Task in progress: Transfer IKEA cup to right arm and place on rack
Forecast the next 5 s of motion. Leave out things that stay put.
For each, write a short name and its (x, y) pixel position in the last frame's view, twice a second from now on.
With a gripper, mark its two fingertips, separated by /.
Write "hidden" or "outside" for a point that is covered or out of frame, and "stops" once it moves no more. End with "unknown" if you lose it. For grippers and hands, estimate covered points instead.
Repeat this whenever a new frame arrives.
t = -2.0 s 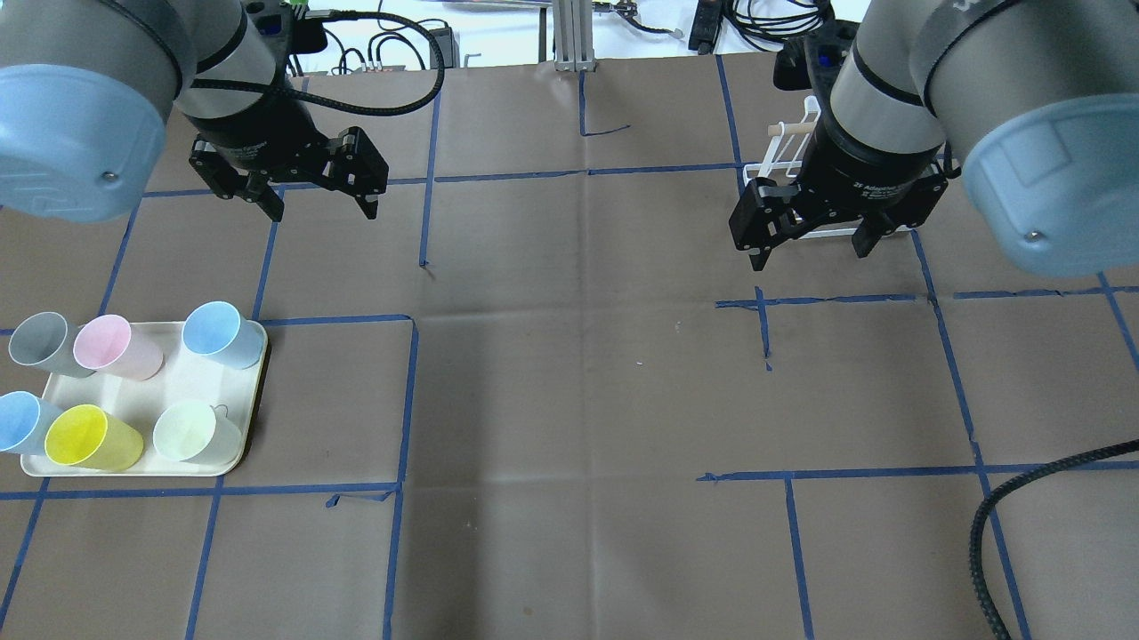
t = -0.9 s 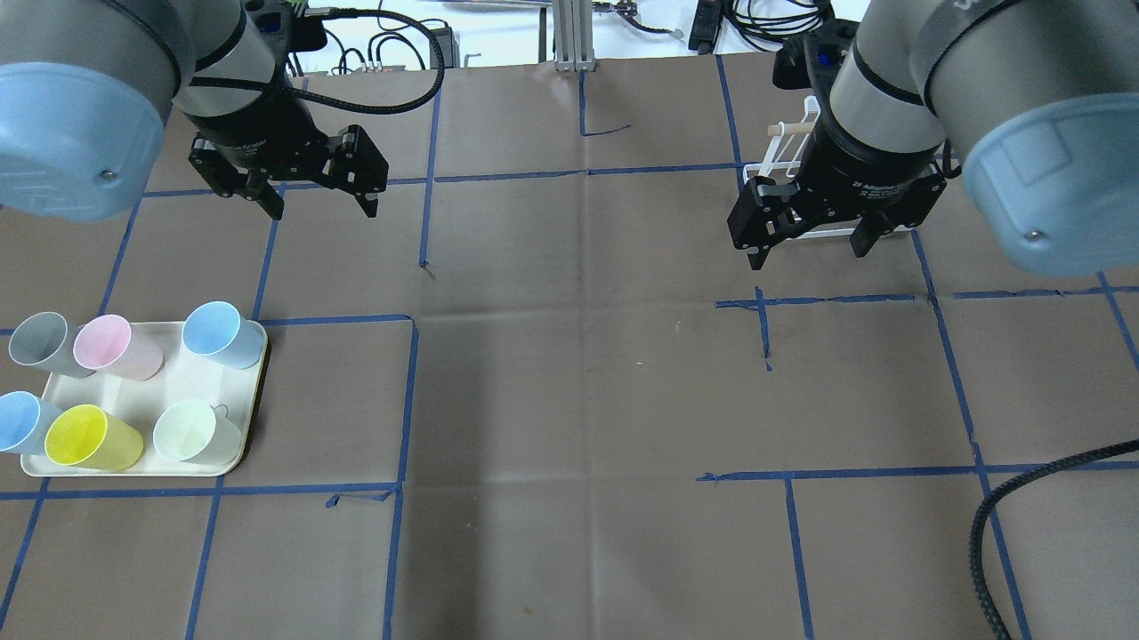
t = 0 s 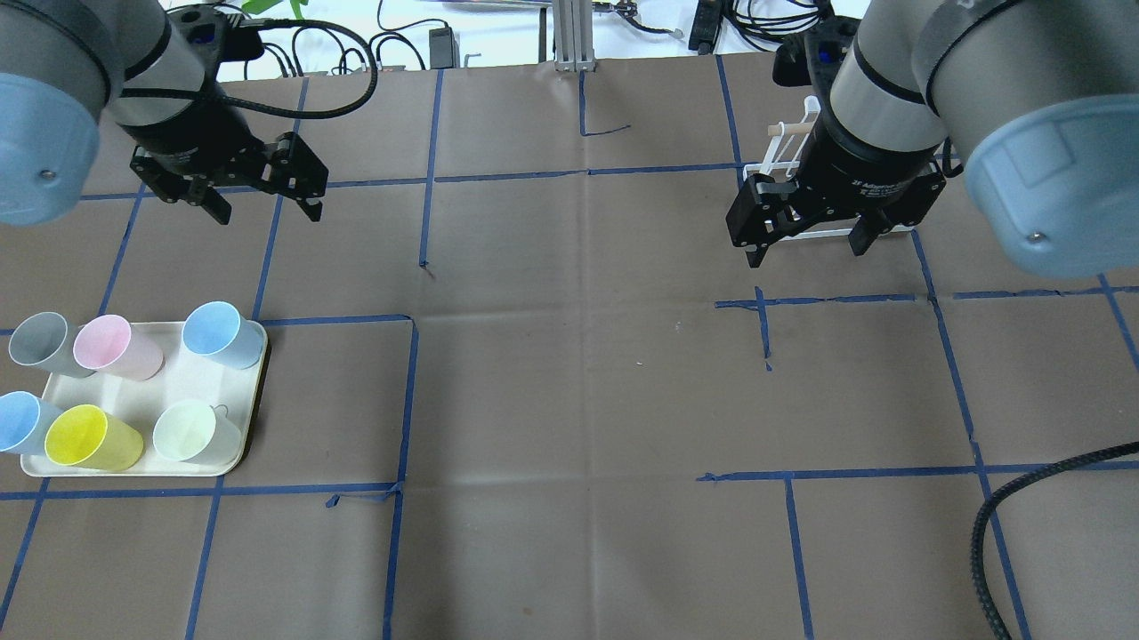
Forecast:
light blue cup: (222, 336) (222, 336) (222, 336) (222, 336) (222, 336) (222, 336) (222, 336) (222, 337) (217, 342) (197, 333) (148, 282)
robot's left gripper: (232, 218)/(316, 214) (144, 255)/(224, 250) (144, 282)/(219, 277) (193, 319)/(261, 316) (214, 337)/(278, 334) (219, 347)/(282, 343) (217, 348)/(279, 344) (214, 345)/(274, 342) (240, 346)/(251, 345) (223, 330)/(225, 330) (172, 275)/(174, 275)
robot's right gripper: (754, 259)/(849, 249) (755, 259)/(849, 248) (754, 259)/(849, 249) (754, 260)/(848, 250) (754, 259)/(848, 249) (754, 259)/(848, 249) (753, 259)/(847, 249) (751, 256)/(844, 246) (736, 246)/(828, 239) (695, 195)/(784, 209) (660, 152)/(731, 196)

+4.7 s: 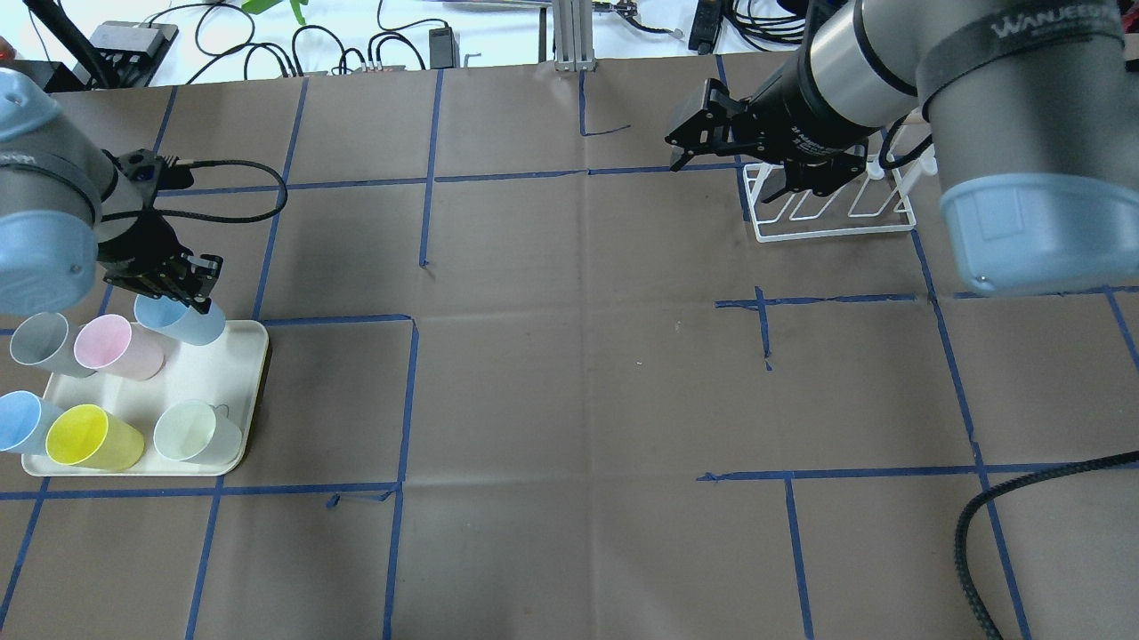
light blue cup: (180, 316) (116, 249) (153, 188) (248, 120) (363, 81) (445, 97) (507, 133) (528, 142) (549, 149) stops
robot's left gripper: (204, 310)/(206, 309) (139, 238)/(141, 238) (161, 176)/(163, 176) (265, 108)/(267, 108) (376, 82)/(378, 83) (467, 116)/(468, 117) (525, 154)/(527, 154) (553, 167)/(555, 167) (568, 172)/(569, 172) stops
robot's right gripper: (677, 165)/(759, 195) (647, 144)/(705, 201) (637, 116)/(677, 192) (656, 95)/(691, 175) (651, 99)/(680, 180) (661, 107)/(673, 194) (661, 93)/(671, 173) (654, 107)/(664, 182) (644, 105)/(655, 177) (621, 115)/(634, 184) (592, 115)/(605, 185)

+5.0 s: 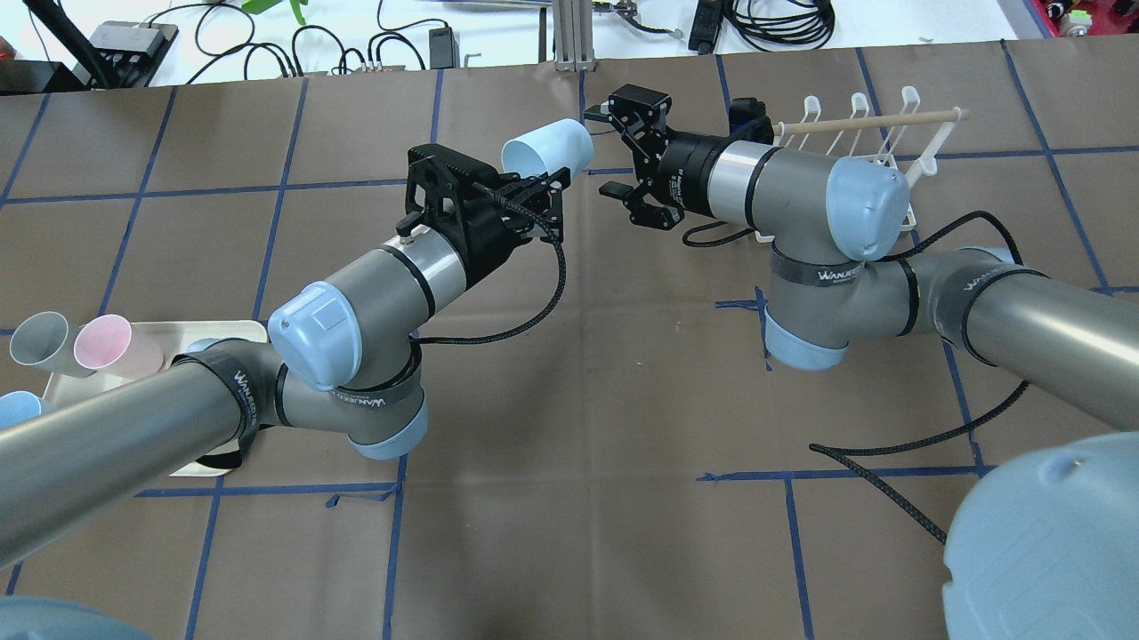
light blue cup: (548, 149) (548, 151) (548, 151) (548, 152) (548, 153) (549, 150) (554, 138) (560, 127) (600, 105) (673, 75) (745, 45)
robot's left gripper: (565, 172)/(567, 173) (566, 173)/(568, 174) (566, 173)/(568, 174) (566, 173)/(568, 174) (566, 173)/(568, 173) (562, 169)/(572, 173) (552, 163)/(579, 173) (502, 154)/(566, 176) (415, 163)/(480, 173) (373, 176)/(438, 173) (334, 204)/(404, 188)
robot's right gripper: (591, 115)/(603, 185) (574, 109)/(589, 178) (559, 111)/(574, 180) (553, 115)/(568, 184) (552, 118)/(565, 180) (550, 123)/(560, 173) (550, 122)/(560, 172) (554, 107)/(564, 158) (600, 41)/(607, 95) outside/(690, 39) outside/(777, 6)

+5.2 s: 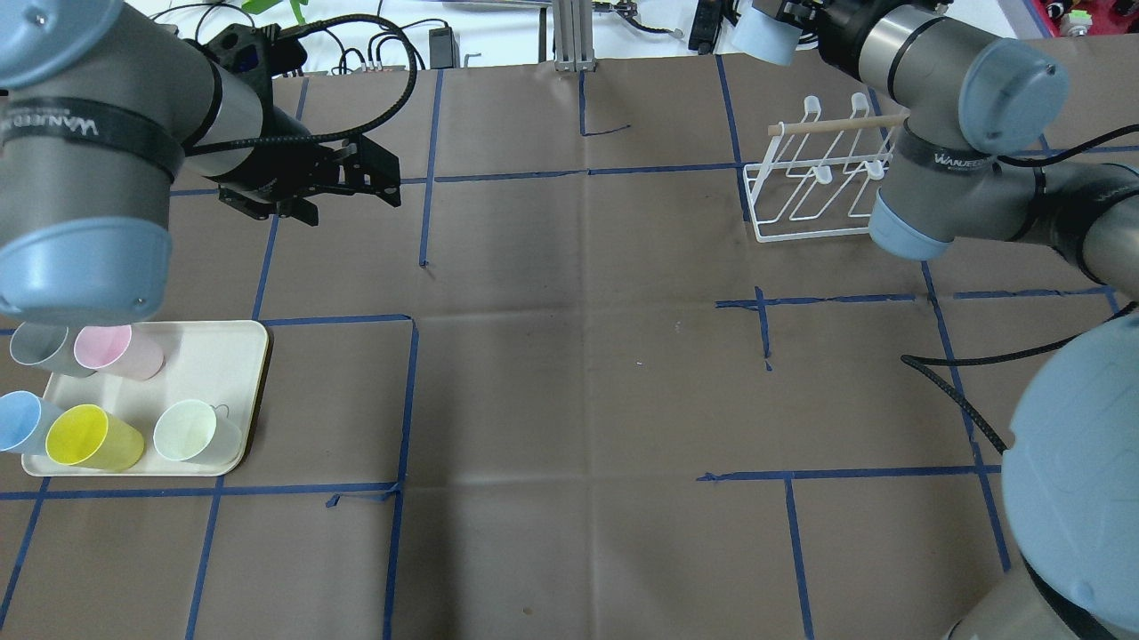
light blue cup: (771, 34) (795, 36) (812, 39) (818, 46) (812, 62) (806, 79) (803, 96) (798, 128) (800, 126) stops
off-white cup: (196, 434) (196, 434) (196, 434) (196, 434) (196, 434) (196, 434) (196, 434) (196, 434) (196, 434) (191, 434) (172, 420)
robot's left gripper: (321, 216)/(396, 198) (281, 224)/(369, 210) (271, 240)/(361, 228) (230, 286)/(320, 282) (149, 373)/(232, 368) (124, 419)/(203, 413) (152, 419)/(224, 412) (179, 426)/(246, 421) (190, 434)/(254, 431) (197, 438)/(232, 438) (200, 426)/(202, 426)
robot's right gripper: outside/(796, 0) (776, 6)/outside (792, 12)/(840, 3) (794, 26)/(841, 17) (789, 43)/(834, 34) (784, 63)/(828, 55) (781, 71)/(825, 64) (776, 73)/(837, 62) (779, 63)/(841, 53) (788, 21)/(856, 8) outside

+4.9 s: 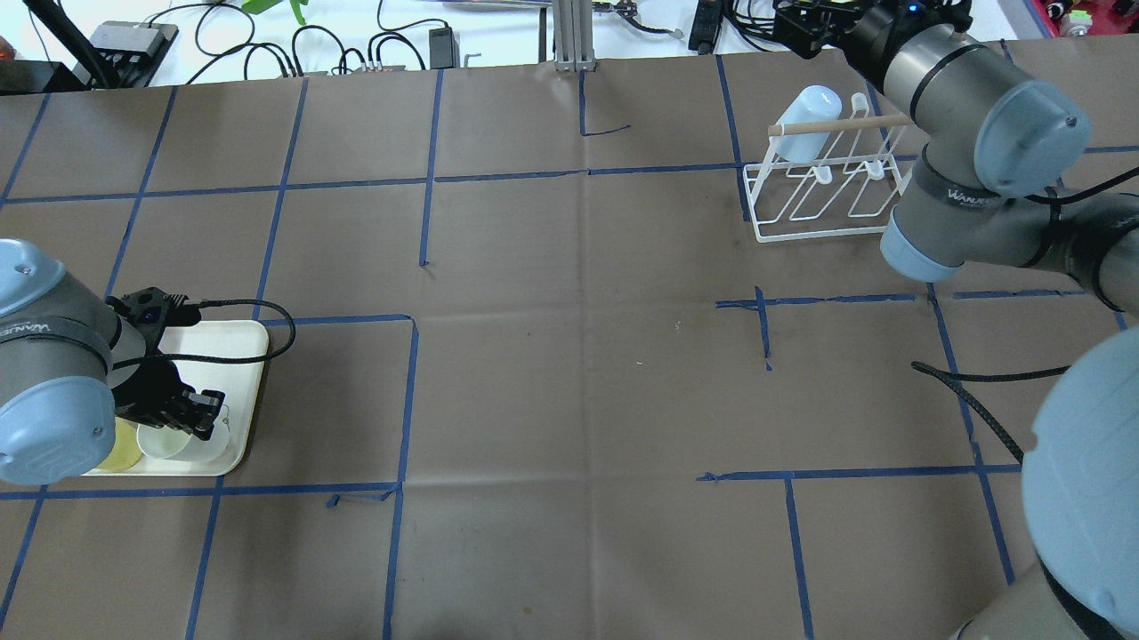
off-white cup: (182, 434) (140, 368) (121, 276) (148, 204) (241, 160) (334, 116) (417, 104) (470, 125) (505, 144) (517, 149) (519, 151)
robot's left gripper: (205, 433)/(207, 433) (157, 362)/(159, 362) (105, 253)/(107, 253) (164, 189)/(166, 189) (258, 131)/(259, 131) (354, 103)/(355, 103) (430, 125)/(431, 126) (486, 144)/(487, 144) (518, 170)/(520, 171) (532, 174)/(533, 175) (532, 175)/(534, 176)
robot's right gripper: outside outside (648, 16)/(709, 25) (641, 22)/(685, 68) (638, 42)/(666, 104) (600, 93)/(629, 154) (582, 117)/(609, 180) (604, 111)/(623, 178) (626, 99)/(641, 167) (624, 92)/(634, 164) (605, 106)/(616, 177)

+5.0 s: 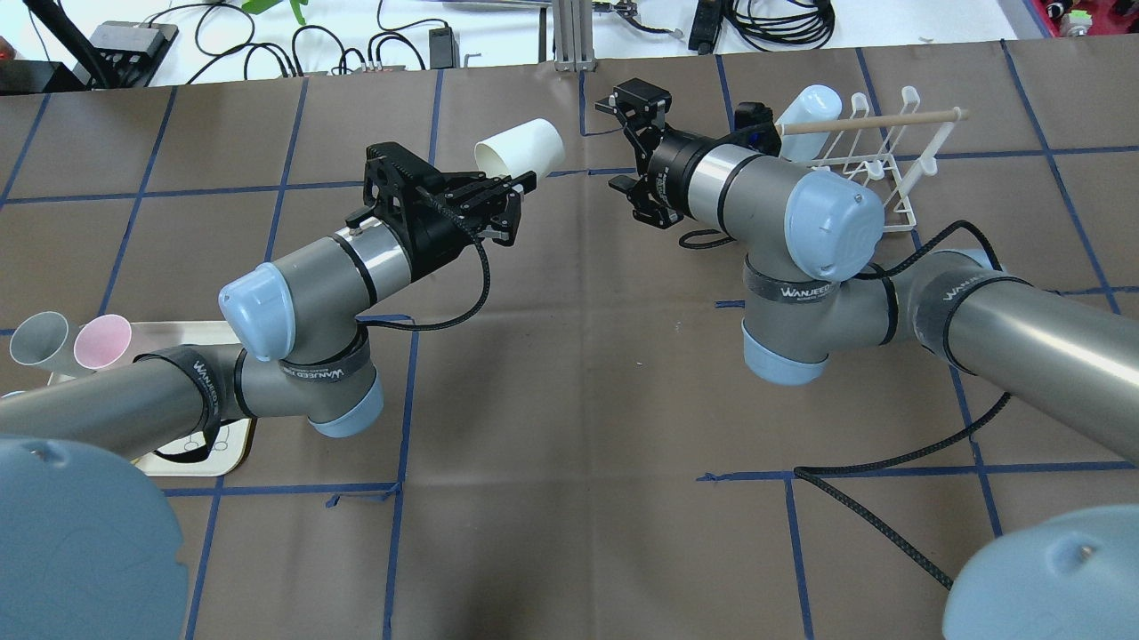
robot's right gripper: (603, 107)/(615, 178) (587, 117)/(600, 187) (567, 121)/(582, 190) (547, 120)/(564, 189) (539, 113)/(557, 181) (532, 114)/(550, 181) (526, 120)/(545, 186) (524, 115)/(543, 181) (522, 113)/(540, 176) (519, 120)/(533, 169) (518, 120)/(532, 168)

